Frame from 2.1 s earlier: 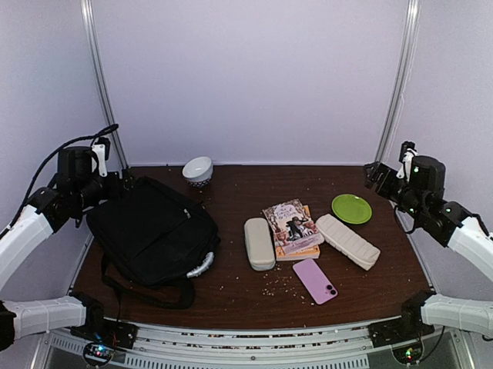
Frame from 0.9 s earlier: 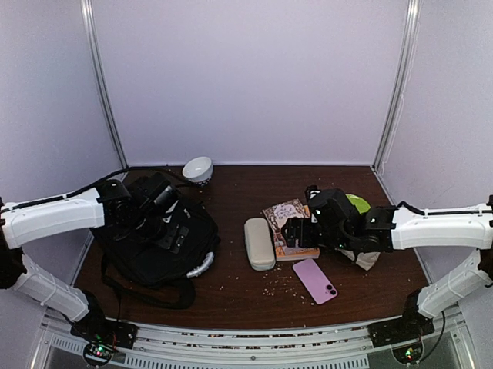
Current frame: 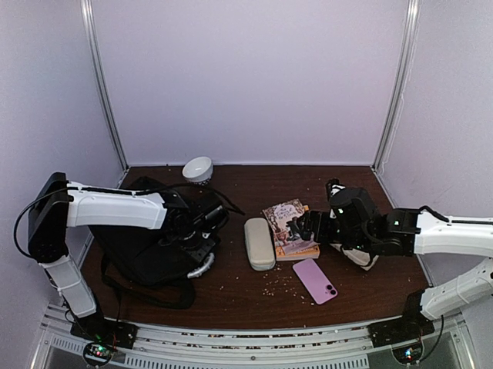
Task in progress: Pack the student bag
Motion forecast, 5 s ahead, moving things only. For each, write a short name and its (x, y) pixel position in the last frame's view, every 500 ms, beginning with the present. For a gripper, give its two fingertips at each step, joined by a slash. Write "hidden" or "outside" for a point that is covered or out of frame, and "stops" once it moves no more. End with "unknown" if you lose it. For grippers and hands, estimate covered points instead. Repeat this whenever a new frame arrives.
black backpack: (153, 235) (153, 235) (152, 241) (150, 253) (149, 255) (154, 256) (180, 260) (192, 266) (190, 264) (187, 259) (189, 258)
left gripper: (203, 260)/(193, 254) (202, 260)/(194, 256) (189, 258)/(184, 256) (166, 261)/(163, 262) (165, 265)/(162, 266) (164, 261)/(161, 263) (151, 250)/(149, 261) (150, 257)/(149, 264) (148, 252)/(147, 257) (149, 229)/(148, 235) (162, 215)/(161, 225)
right gripper: (290, 223)/(297, 238) (287, 222)/(294, 238) (265, 219)/(272, 234) (219, 219)/(226, 228) (204, 223)/(208, 233) (210, 233)/(213, 238) (241, 241)/(243, 245) (257, 253)/(259, 257) (246, 261)/(249, 268) (233, 263)/(240, 275) (253, 246)/(263, 261)

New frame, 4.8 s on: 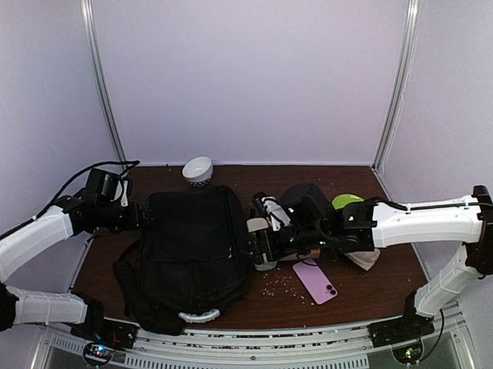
black backpack: (189, 258) (188, 258) (188, 258) (185, 257) (178, 254) (172, 251) (166, 248) (163, 245) stops
left gripper: (153, 212)/(152, 221) (187, 233)/(183, 241) (225, 262)/(217, 266) (241, 280)/(232, 281) (224, 279)/(217, 280) (205, 276)/(201, 277) (187, 269)/(183, 271) (174, 264)/(171, 266) (170, 264)/(167, 266) stops
right gripper: (242, 248)/(250, 261) (263, 245)/(274, 261) (277, 244)/(287, 260) (280, 243)/(291, 260) (268, 245)/(282, 263) (250, 247)/(265, 263) (225, 247)/(235, 259) (211, 246)/(218, 256) (216, 243)/(224, 253) (213, 243)/(222, 251) (204, 244)/(211, 251)

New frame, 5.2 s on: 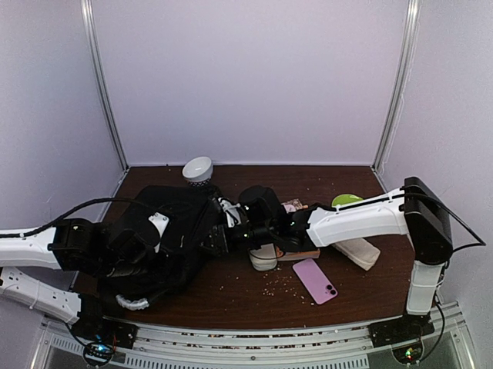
right gripper: (200, 244)/(206, 251) (195, 243)/(200, 250) (191, 247)/(199, 254) (199, 249)/(207, 255) (201, 250)/(209, 256) (196, 247)/(199, 255) (194, 246)/(197, 255) (193, 244)/(196, 254) (192, 244)/(195, 253) (190, 245)/(194, 252) (197, 251)/(201, 257)

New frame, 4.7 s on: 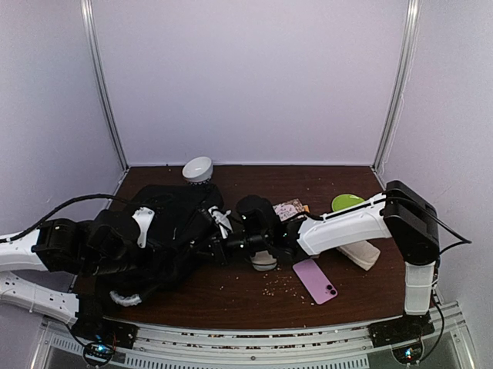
black backpack: (157, 241) (158, 242) (159, 242) (160, 241) (160, 241) (160, 241) (160, 241) (160, 242) (162, 243) (168, 247) (177, 250)
left gripper: (165, 257)/(163, 260) (166, 258)/(164, 261) (170, 253)/(168, 256) (174, 248)/(172, 251) (174, 248)/(172, 251) (174, 248)/(172, 251) (174, 248)/(172, 251) (174, 248)/(172, 251) (176, 248)/(173, 251) (191, 256)/(189, 259) (220, 259)/(217, 263)
right gripper: (190, 245)/(194, 252) (203, 256)/(207, 262) (205, 251)/(210, 258) (201, 240)/(207, 249) (202, 243)/(209, 254) (200, 242)/(206, 252) (198, 239)/(203, 246) (200, 239)/(203, 244) (205, 241)/(207, 245) (209, 256)/(212, 259) (226, 269)/(229, 272)

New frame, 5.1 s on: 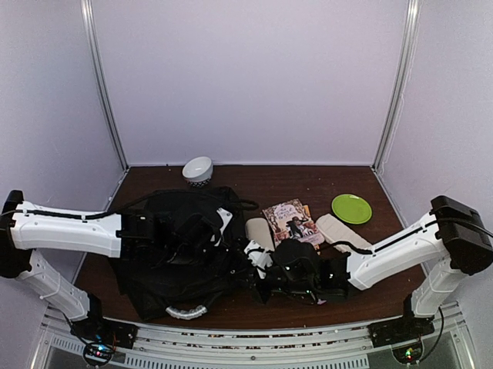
black backpack: (180, 251) (185, 254) (194, 256) (200, 257) (203, 256) (207, 254) (210, 251) (214, 248) stops
left gripper: (229, 260)/(226, 264) (232, 243)/(228, 254) (251, 238)/(239, 249) (255, 250)/(242, 259) (258, 250)/(244, 261) (267, 245)/(259, 251) (272, 239)/(268, 242) (276, 227)/(272, 230) (279, 224)/(275, 227) (281, 229)/(277, 231) (282, 232)/(278, 234)
right gripper: (232, 272)/(234, 275) (239, 275)/(241, 278) (254, 275)/(257, 278) (264, 273)/(266, 276) (267, 270)/(270, 273) (272, 267)/(274, 270) (273, 266)/(275, 269) (257, 281)/(259, 284) (232, 295)/(235, 298) (210, 299)/(212, 302) (190, 304)/(192, 308)

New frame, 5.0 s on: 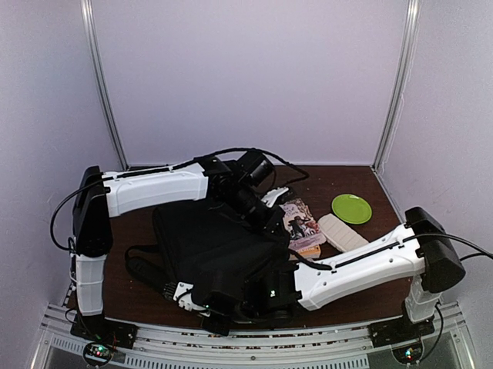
left gripper: (282, 232)/(278, 234) (290, 218)/(286, 220) (290, 190)/(280, 196) (213, 216)/(202, 228) (201, 259)/(190, 275) (209, 295)/(200, 306) (199, 285)/(193, 297) (203, 296)/(197, 306) (206, 305)/(200, 314) (206, 299)/(202, 306) (207, 296)/(204, 302)
right gripper: (189, 304)/(191, 308) (202, 339)/(211, 343) (253, 295)/(261, 303) (269, 236)/(278, 250) (285, 240)/(293, 256) (289, 245)/(294, 254) (287, 229)/(289, 234) (285, 221)/(288, 225) (284, 214)/(287, 218) stops

